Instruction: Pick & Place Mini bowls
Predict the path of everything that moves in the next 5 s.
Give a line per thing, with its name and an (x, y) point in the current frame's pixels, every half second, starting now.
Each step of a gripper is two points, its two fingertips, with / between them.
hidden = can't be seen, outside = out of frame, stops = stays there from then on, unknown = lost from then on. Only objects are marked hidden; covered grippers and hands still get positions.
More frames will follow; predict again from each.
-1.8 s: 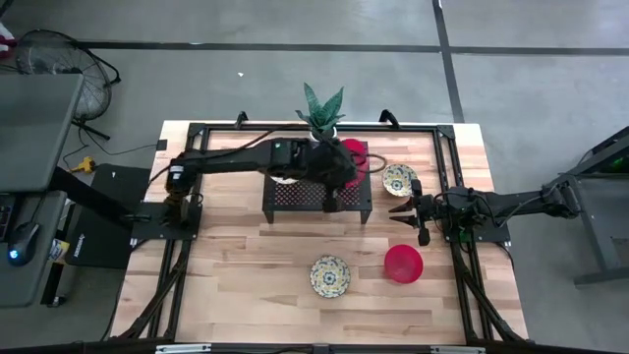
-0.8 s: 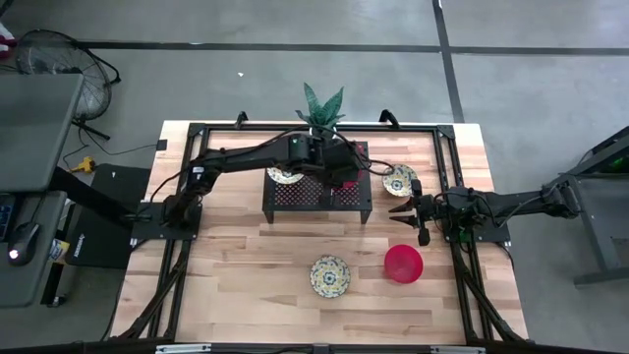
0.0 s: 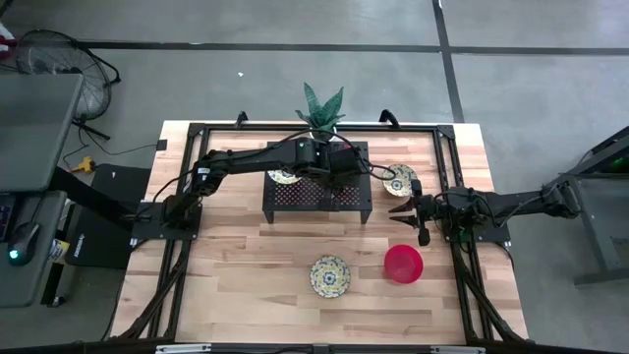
robot's left gripper: (341, 179)/(341, 183) (340, 174)/(339, 182) (342, 168)/(341, 177) (352, 164)/(353, 173) (352, 186)/(351, 196) (337, 205)/(336, 215) (316, 243)/(312, 251) (313, 275)/(305, 280) stops

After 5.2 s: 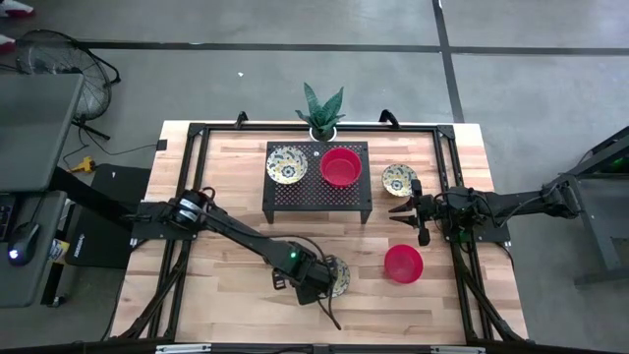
floral patterned bowl: (330, 276) (330, 276) (330, 275) (333, 271) (332, 266) (337, 275) (331, 246) (320, 199) (311, 162) (296, 159) (288, 160)
robot's left gripper: (315, 276)/(308, 277) (316, 274)/(308, 276) (313, 274)/(311, 275) (313, 273)/(313, 274) (315, 270)/(315, 270) (317, 278)/(317, 278) (316, 260)/(316, 260) (306, 206)/(306, 206) (306, 176)/(306, 176) (292, 164)/(292, 164) (275, 169)/(275, 169)

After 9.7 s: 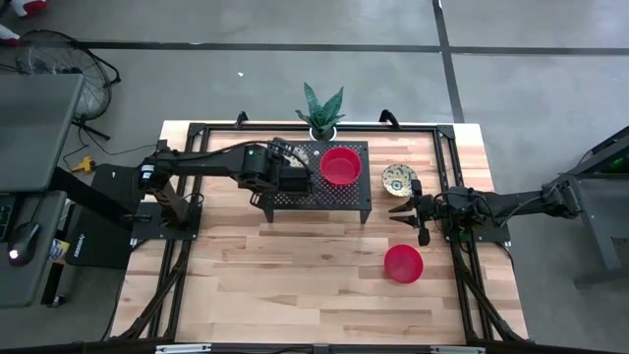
robot's left gripper: (280, 166)/(277, 173) (285, 165)/(284, 174) (280, 163)/(282, 172) (290, 175)/(293, 184) (285, 164)/(289, 169) (285, 168)/(285, 168) (283, 170)/(283, 170) (278, 180)/(278, 180) (268, 204)/(268, 204) (259, 204)/(259, 204) (254, 211)/(254, 211)

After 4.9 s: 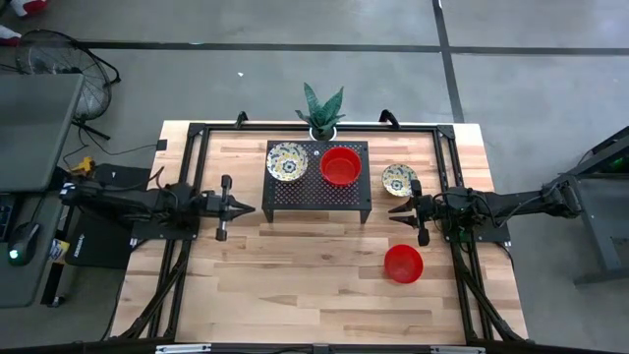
robot's right gripper: (389, 218)/(388, 213) (389, 218)/(388, 213) (389, 218)/(388, 213) (389, 218)/(388, 213) (389, 218)/(388, 213) (389, 218)/(388, 213) (389, 218)/(388, 213) (389, 218)/(388, 213) (389, 219)/(388, 214) (399, 220)/(398, 216) (410, 223)/(410, 220)

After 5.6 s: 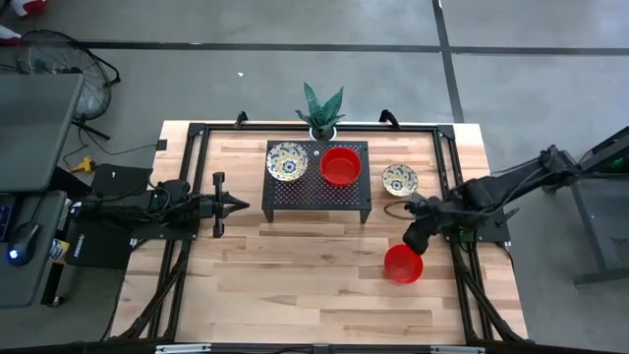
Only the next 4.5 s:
robot's right gripper: (405, 237)/(407, 233) (408, 251)/(411, 248) (414, 252)/(423, 247) (416, 256)/(425, 251) (413, 259)/(422, 255) (417, 257)/(423, 254) (414, 258)/(420, 255) (416, 258)/(421, 256) stops

